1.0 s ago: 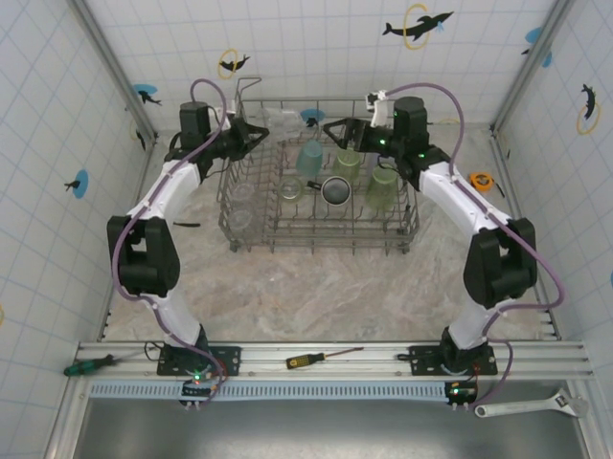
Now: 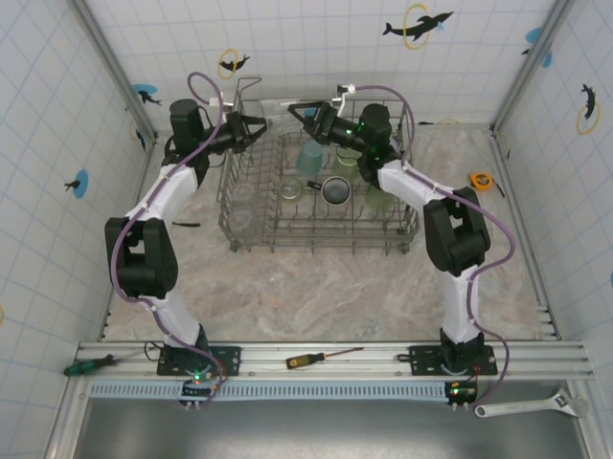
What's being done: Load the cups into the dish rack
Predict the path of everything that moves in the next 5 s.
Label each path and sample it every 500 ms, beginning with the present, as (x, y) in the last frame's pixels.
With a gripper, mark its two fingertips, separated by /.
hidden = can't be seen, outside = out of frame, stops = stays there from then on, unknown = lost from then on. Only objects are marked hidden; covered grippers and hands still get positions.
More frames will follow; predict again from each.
clear plastic cup: (282, 116) (280, 117) (278, 119) (276, 118) (275, 116) (269, 118) (253, 127) (254, 149) (253, 161) (252, 164) (248, 166)
robot's left gripper: (272, 124)/(272, 124) (273, 124)/(273, 124) (273, 126)/(273, 124) (269, 128)/(271, 122) (256, 129)/(261, 115) (241, 124)/(251, 109) (208, 116)/(230, 102) (194, 144)/(221, 129) (206, 156)/(230, 141) (214, 156)/(235, 140) (213, 157)/(235, 141)
robot's right gripper: (291, 107)/(296, 118) (290, 103)/(291, 114) (290, 103)/(290, 114) (289, 104)/(290, 113) (289, 106)/(294, 114) (283, 103)/(293, 109) (259, 115)/(276, 113) (247, 145)/(266, 134) (246, 157)/(264, 144) (247, 161)/(264, 147) (241, 164)/(258, 149)

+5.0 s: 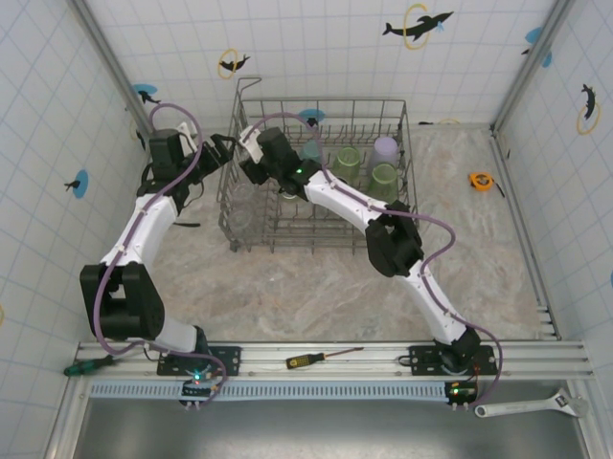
robot's left gripper: (213, 157)/(235, 141) (213, 162)/(235, 146) (213, 162)/(235, 147) (211, 163)/(234, 148) (198, 159)/(223, 143) (173, 163)/(203, 145) (159, 213)/(188, 194) (161, 239)/(188, 220) (160, 254)/(190, 238) (172, 247)/(204, 237) (182, 240)/(213, 233)
robot's right gripper: (241, 164)/(258, 149) (243, 166)/(259, 151) (241, 166)/(259, 150) (239, 161)/(262, 144) (253, 144)/(282, 125) (305, 107)/(342, 93) (396, 149)/(433, 148) (434, 191)/(470, 200) (438, 223)/(473, 233) (441, 230)/(474, 240) (436, 222)/(470, 230)

